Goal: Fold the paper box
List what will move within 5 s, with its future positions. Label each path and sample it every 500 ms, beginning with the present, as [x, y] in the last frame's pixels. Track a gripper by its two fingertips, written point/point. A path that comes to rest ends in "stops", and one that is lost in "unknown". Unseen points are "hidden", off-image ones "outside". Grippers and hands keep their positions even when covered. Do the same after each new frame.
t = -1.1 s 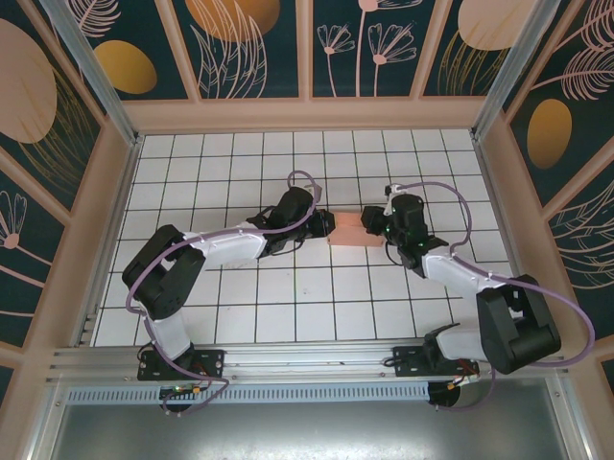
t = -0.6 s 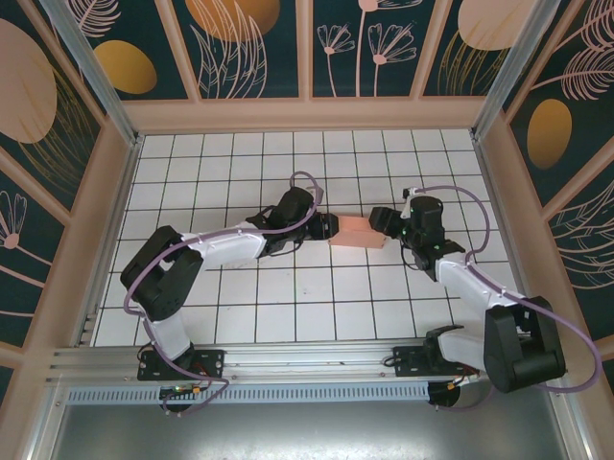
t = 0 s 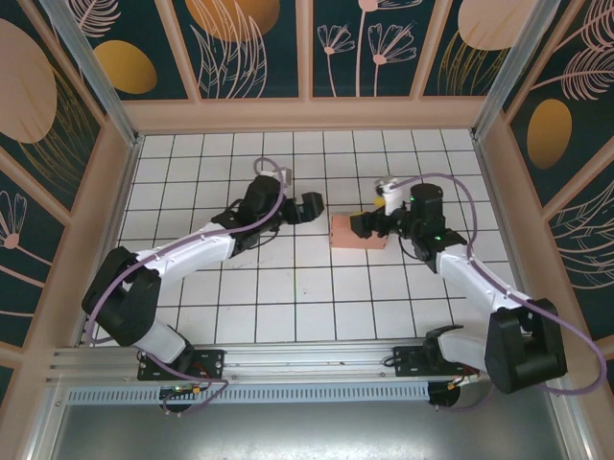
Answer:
pink paper box: [359, 232] [360, 232] [360, 232] [364, 224] [368, 215] [368, 209] [365, 204] [363, 207] [356, 203] [349, 212] [343, 224]
robot's left gripper: [292, 205]/[320, 201] [269, 214]/[296, 207] [269, 214]/[297, 207] [269, 214]/[297, 207] [268, 213]/[296, 207] [260, 212]/[289, 207] [261, 212]/[290, 207] [262, 210]/[292, 206] [262, 211]/[291, 207] [254, 211]/[284, 205] [250, 210]/[281, 205]
robot's right gripper: [351, 215]/[373, 202] [334, 234]/[345, 206] [345, 234]/[352, 216] [349, 228]/[354, 214] [349, 210]/[357, 194] [331, 227]/[340, 202] [354, 203]/[373, 177] [361, 210]/[371, 196] [354, 208]/[360, 197] [346, 217]/[351, 206] [322, 244]/[335, 213]

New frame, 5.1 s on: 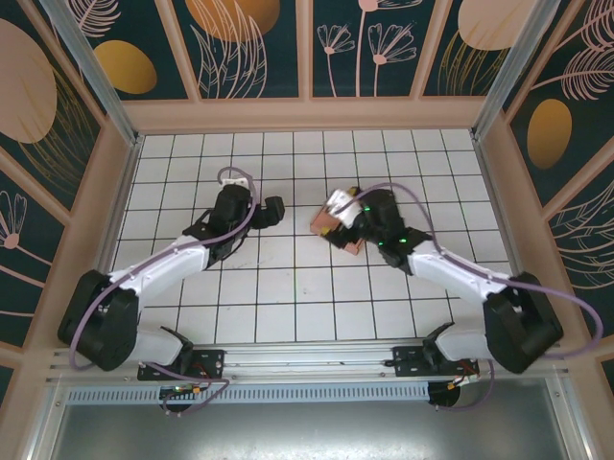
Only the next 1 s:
robot's left gripper: [246, 207]/[276, 203] [180, 222]/[216, 219] [168, 211]/[202, 207]
robot's right gripper: [325, 226]/[345, 198] [414, 201]/[449, 204] [412, 215]/[445, 219]

